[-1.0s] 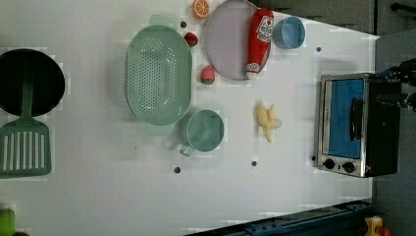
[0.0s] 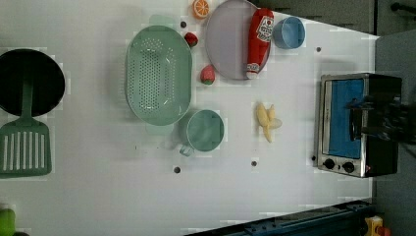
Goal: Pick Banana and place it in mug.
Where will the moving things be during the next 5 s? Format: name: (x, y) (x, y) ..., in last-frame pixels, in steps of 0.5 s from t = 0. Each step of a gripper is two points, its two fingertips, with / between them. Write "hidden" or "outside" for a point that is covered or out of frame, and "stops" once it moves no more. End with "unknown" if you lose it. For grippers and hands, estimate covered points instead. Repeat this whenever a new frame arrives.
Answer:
peeled yellow banana: (266, 120) (266, 120) (266, 120) (268, 119) (270, 116) (301, 100) (329, 94) (313, 104) (276, 114) (235, 124) (198, 134)
robot gripper: (346, 106)/(361, 130) (295, 109)/(315, 122) (269, 127)/(290, 131) (257, 132)/(275, 135) (263, 126)/(274, 128) (291, 111)/(300, 113) (318, 107)/(326, 109) (299, 118)/(308, 120) (264, 127)/(273, 129) (224, 137)/(233, 139) (213, 134)/(236, 145)

